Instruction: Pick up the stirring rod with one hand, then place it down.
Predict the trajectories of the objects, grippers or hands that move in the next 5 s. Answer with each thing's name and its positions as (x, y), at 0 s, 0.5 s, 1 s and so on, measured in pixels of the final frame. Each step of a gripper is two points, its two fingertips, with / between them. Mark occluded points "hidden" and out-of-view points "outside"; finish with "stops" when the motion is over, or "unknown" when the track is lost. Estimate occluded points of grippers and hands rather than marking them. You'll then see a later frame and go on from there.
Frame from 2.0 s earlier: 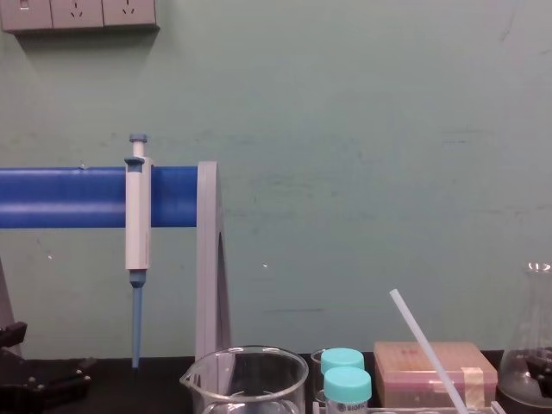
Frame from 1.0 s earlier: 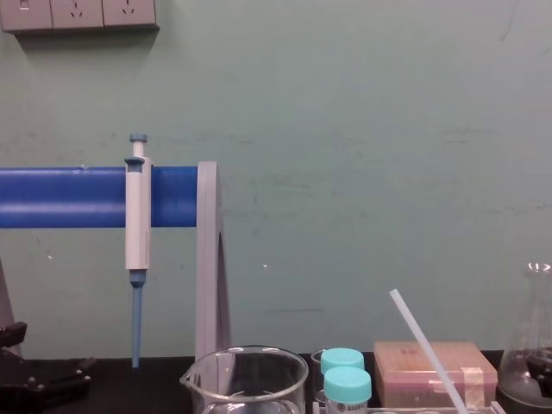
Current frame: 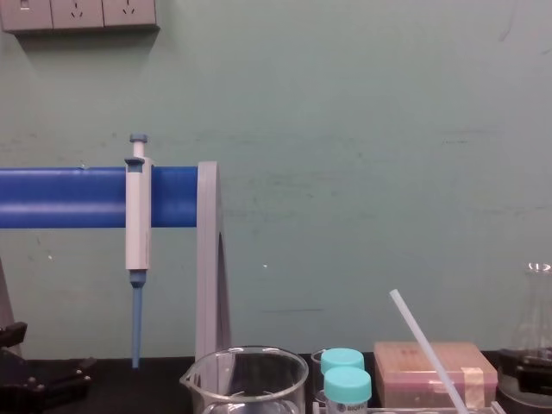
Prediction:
translucent white stirring rod: (454, 395) (454, 395) (454, 395) (454, 395) (454, 395) (455, 394) (455, 383) (455, 364) (480, 275) (505, 187) (510, 173)
right gripper: (501, 361)/(550, 325) (460, 358)/(515, 317) (410, 360)/(463, 325) (392, 373)/(446, 342) (395, 370)/(440, 343) (410, 363)/(433, 348) (417, 346)/(432, 337) (420, 324)/(434, 317) (453, 231)/(466, 225) (486, 137)/(499, 133) (492, 123)/(505, 119)

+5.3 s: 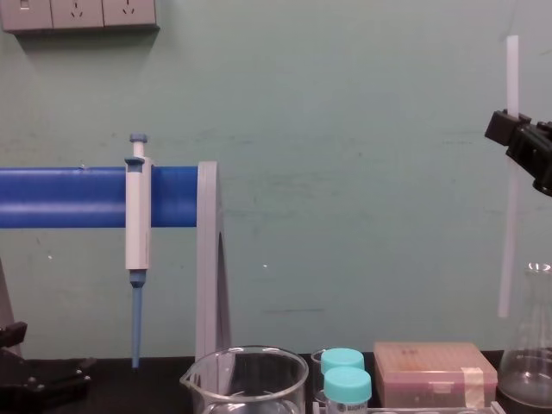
translucent white stirring rod: (511, 177) (509, 183) (507, 189) (507, 193) (505, 196) (503, 199) (500, 221) (496, 258) (493, 294) (474, 327) (466, 356)
right gripper: (492, 126)/(505, 122) (489, 132)/(503, 128) (487, 138)/(501, 133) (486, 142)/(500, 137) (484, 146)/(498, 141) (481, 149)/(495, 143) (478, 172)/(491, 167) (473, 211)/(485, 206) (468, 250)/(479, 244) (447, 282)/(458, 276) (438, 312)/(449, 305)

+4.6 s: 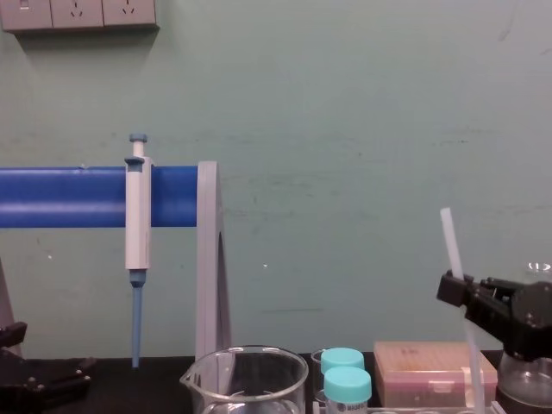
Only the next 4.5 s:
translucent white stirring rod: (469, 333) (465, 361) (463, 370) (459, 380) (451, 395) stops
right gripper: (442, 288)/(453, 282) (437, 317)/(448, 310) (434, 327)/(448, 318) (429, 335)/(448, 323) (420, 331)/(450, 307) (442, 300)/(484, 272) (509, 324)/(550, 297) (511, 345)/(550, 316) stops

